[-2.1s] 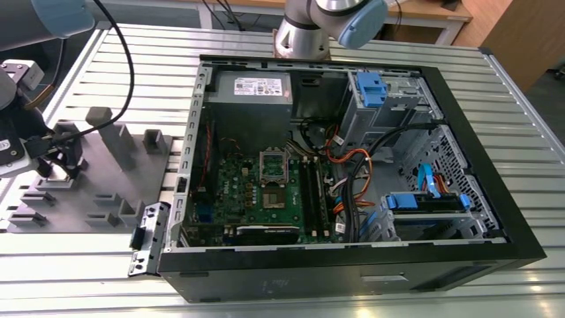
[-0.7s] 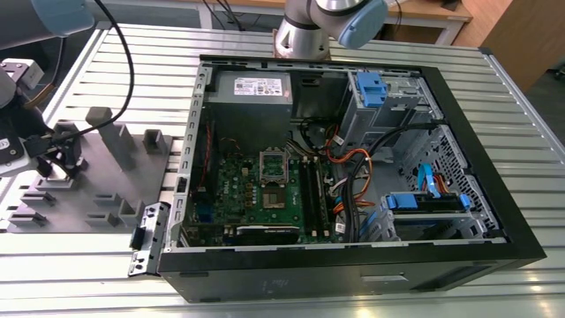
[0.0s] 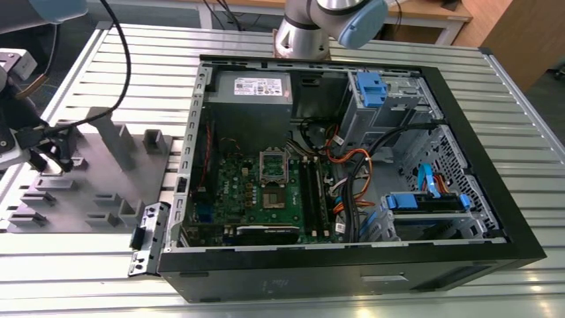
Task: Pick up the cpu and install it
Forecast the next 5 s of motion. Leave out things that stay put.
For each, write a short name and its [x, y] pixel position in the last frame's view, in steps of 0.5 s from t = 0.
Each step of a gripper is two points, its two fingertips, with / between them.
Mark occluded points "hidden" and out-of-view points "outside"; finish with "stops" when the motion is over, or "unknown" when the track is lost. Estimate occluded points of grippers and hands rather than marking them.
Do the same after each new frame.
square silver CPU chip: [53, 167] [46, 160] [38, 153] [29, 145] [19, 135] [12, 129] [9, 125] stops
gripper: [74, 176]/[51, 176] [68, 171]/[45, 171] [61, 163]/[37, 163] [53, 155]/[28, 155] [44, 146]/[18, 146] [36, 138]/[8, 138] [34, 136]/[6, 135] stops

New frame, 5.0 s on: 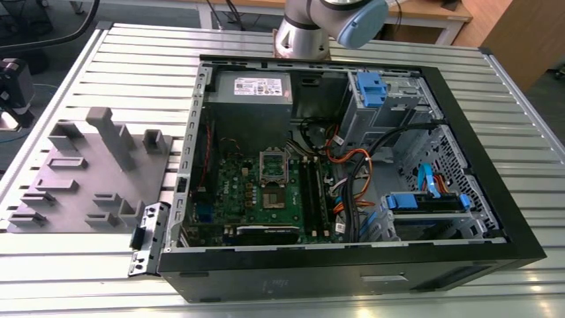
square silver CPU chip: [7, 122] [5, 120] [2, 117] [1, 115] [0, 113] [0, 111] [0, 109] stops
gripper: [32, 133]/[4, 133] [30, 131]/[1, 131] [27, 129]/outside [26, 127]/outside [24, 125]/outside [22, 123]/outside [20, 122]/outside [20, 121]/outside [19, 120]/outside [17, 118]/outside [14, 115]/outside

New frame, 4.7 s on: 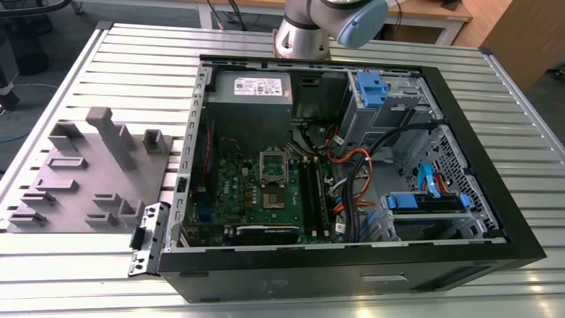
square silver CPU chip: [0, 106] [0, 105] [0, 103] [0, 102] [0, 101] [0, 100] [0, 99] [0, 97] stops
gripper: [16, 117]/outside [13, 114]/outside [12, 113]/outside [12, 113]/outside [12, 113]/outside [16, 113]/outside [17, 112]/outside [13, 109]/outside [10, 106]/outside stops

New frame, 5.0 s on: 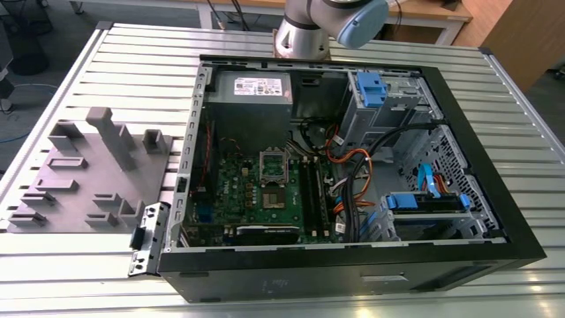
square silver CPU chip: [0, 94] [0, 94] [2, 94] [8, 94] [14, 94] [26, 94] [40, 94] [48, 95] [51, 95] stops
gripper: [10, 105]/outside [10, 105]/outside [17, 105]/outside [26, 105]/outside [37, 106]/[6, 105] [49, 106]/[18, 105] [64, 106]/[33, 106] [74, 107]/[43, 106] stops

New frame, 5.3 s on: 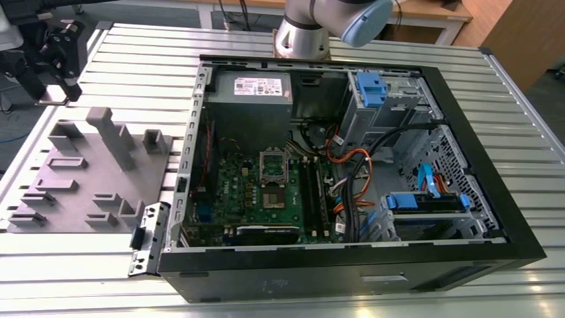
square silver CPU chip: [55, 95] [57, 95] [60, 95] [65, 95] [73, 96] [80, 96] [86, 96] [91, 96] [97, 96] [102, 96] [108, 97]
gripper: [77, 107]/[46, 106] [78, 107]/[48, 106] [82, 107]/[52, 106] [88, 107]/[57, 106] [94, 107]/[64, 106] [101, 107]/[71, 106] [108, 107]/[77, 106] [113, 107]/[83, 106] [118, 107]/[88, 106] [124, 107]/[94, 106] [131, 107]/[101, 106]

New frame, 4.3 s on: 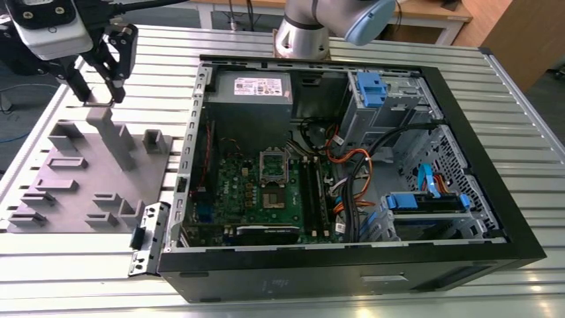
square silver CPU chip: [100, 96] [106, 96] [112, 97] [118, 97] [124, 97] [127, 97] [129, 97] [131, 96] [134, 96] [142, 96] [149, 97]
gripper: [121, 107]/[91, 106] [128, 107]/[98, 106] [136, 107]/[106, 107] [143, 107]/[114, 107] [146, 107]/[117, 107] [146, 107]/[117, 106] [146, 106]/[116, 105] [149, 106]/[119, 105] [155, 106]/[125, 105] [160, 106]/[131, 105] [167, 106]/[137, 105]

